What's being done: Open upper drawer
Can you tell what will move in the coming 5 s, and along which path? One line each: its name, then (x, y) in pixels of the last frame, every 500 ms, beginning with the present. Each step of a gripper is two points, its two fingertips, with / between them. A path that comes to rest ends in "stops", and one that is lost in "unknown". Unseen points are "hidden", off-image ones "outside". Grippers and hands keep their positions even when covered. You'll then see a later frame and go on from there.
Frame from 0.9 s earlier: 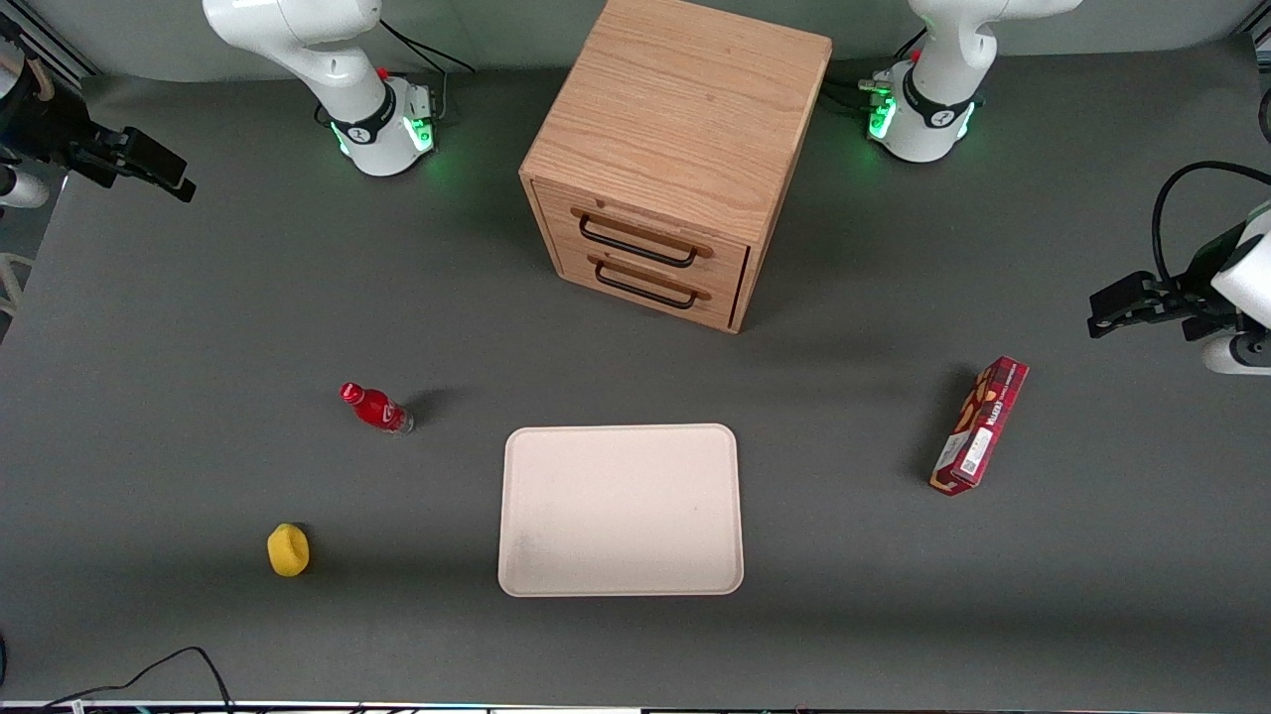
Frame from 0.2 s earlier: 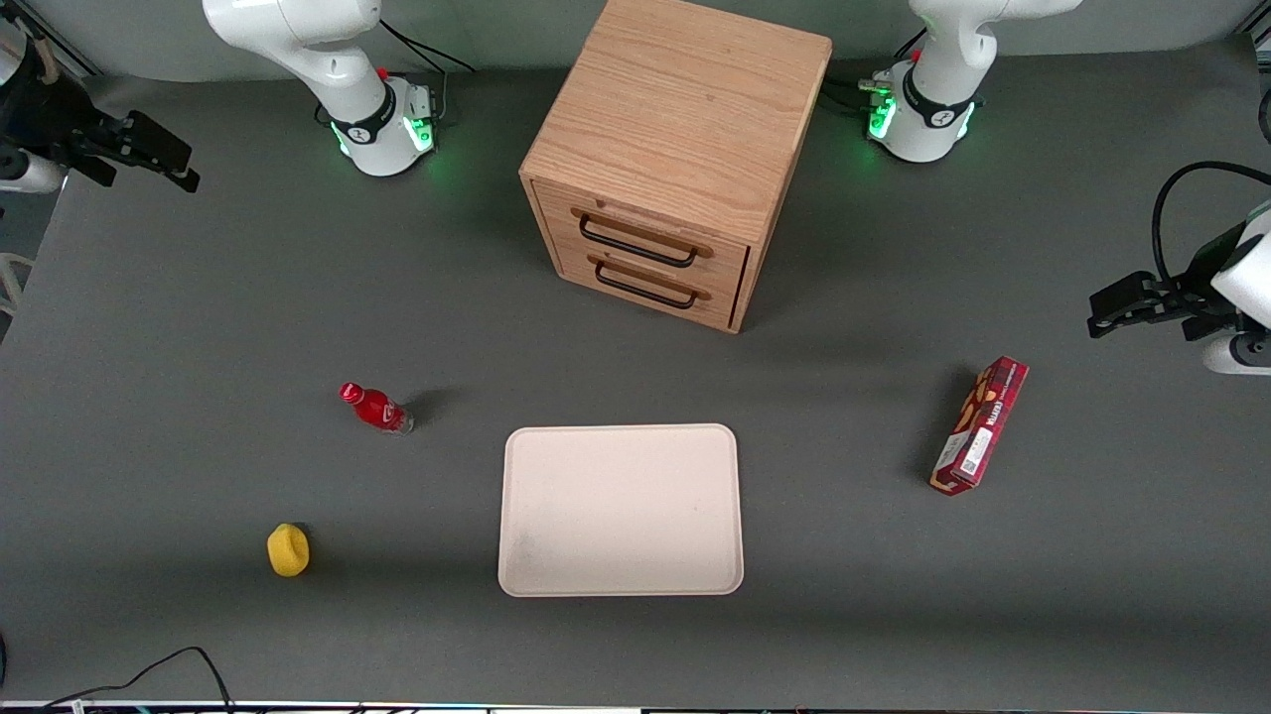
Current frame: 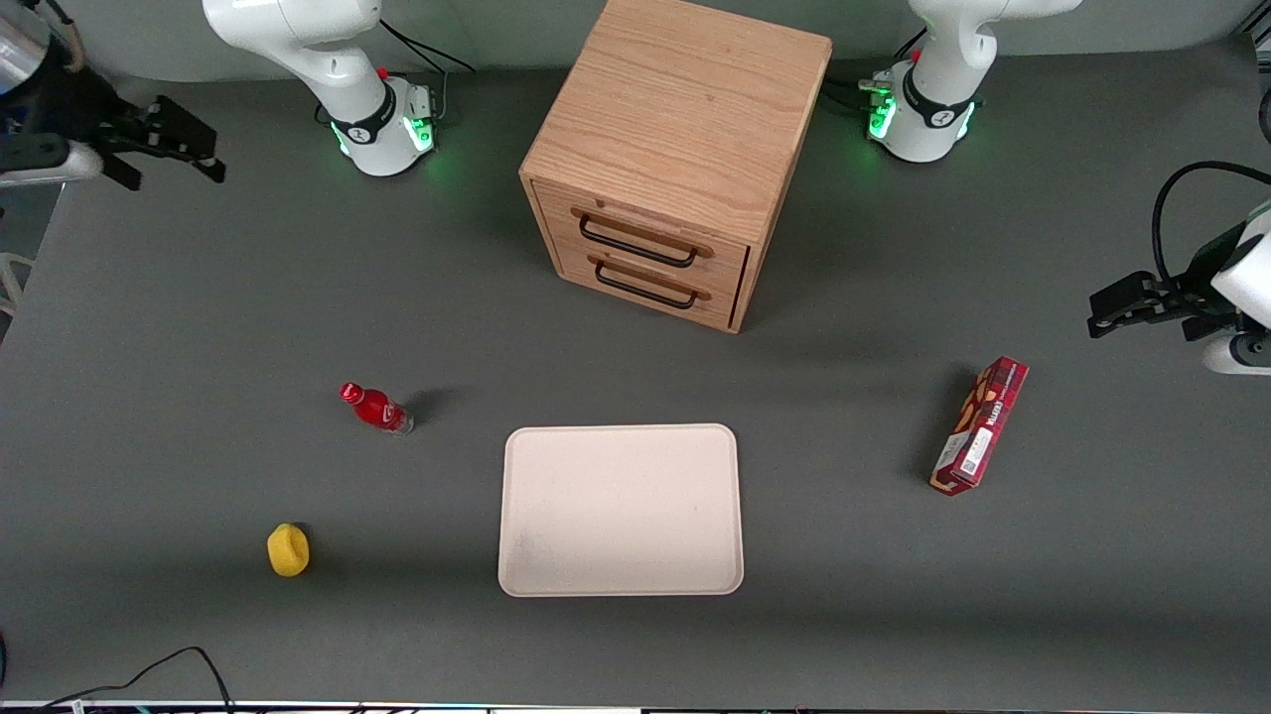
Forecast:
wooden upper drawer with black handle: (665, 171) (665, 171) (665, 171) (665, 171) (665, 171) (665, 171) (665, 171) (665, 171) (657, 190) (646, 217) (637, 239)
gripper: (145, 185)/(222, 177) (336, 209)/(395, 163) (477, 265)/(513, 205) (568, 279)/(596, 221) (599, 285)/(627, 229) (609, 285)/(636, 230) (611, 287)/(638, 233) (612, 297)/(639, 244) (608, 319)/(637, 266) (595, 357)/(626, 306) (579, 383)/(612, 334)

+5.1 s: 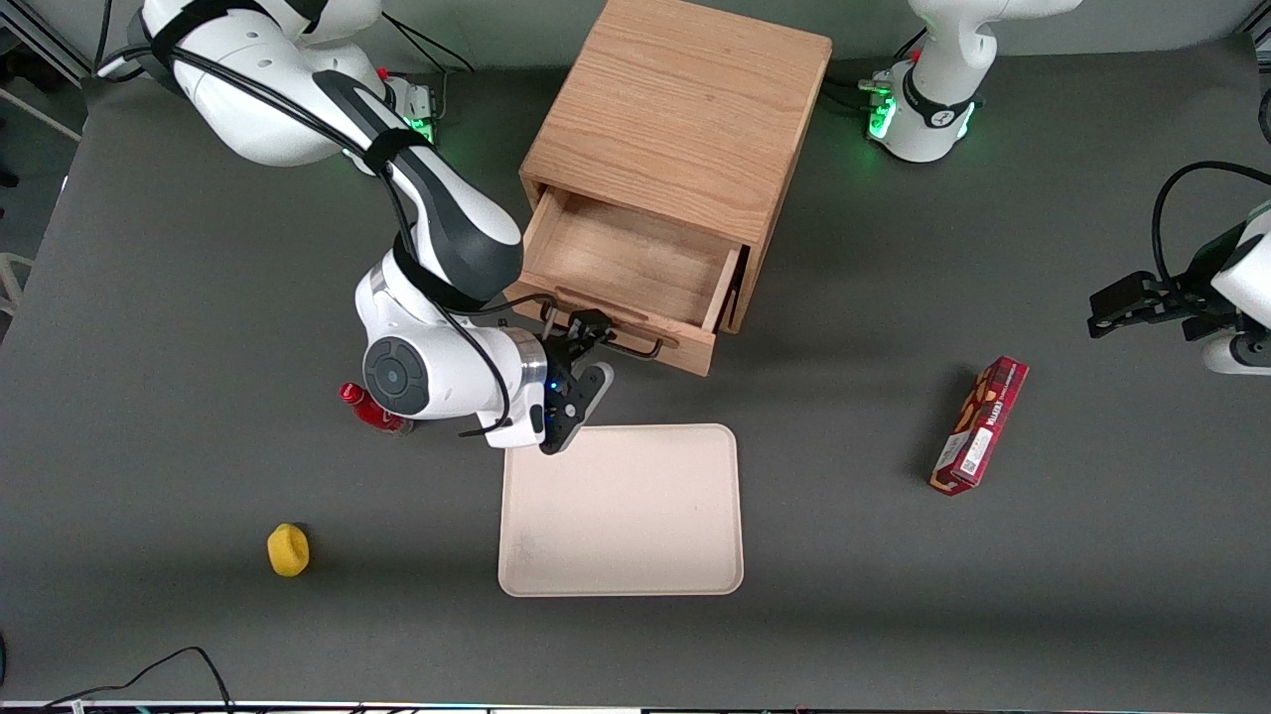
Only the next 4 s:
wooden upper drawer with black handle: (635, 242) (629, 260) (619, 282) (611, 303) stops
gripper: (578, 386)/(611, 336) (563, 402)/(597, 353) (545, 427)/(582, 380) (519, 451)/(557, 403) (483, 460)/(524, 406) (381, 366)/(451, 326) (195, 194)/(279, 189) (135, 181)/(204, 193) unknown

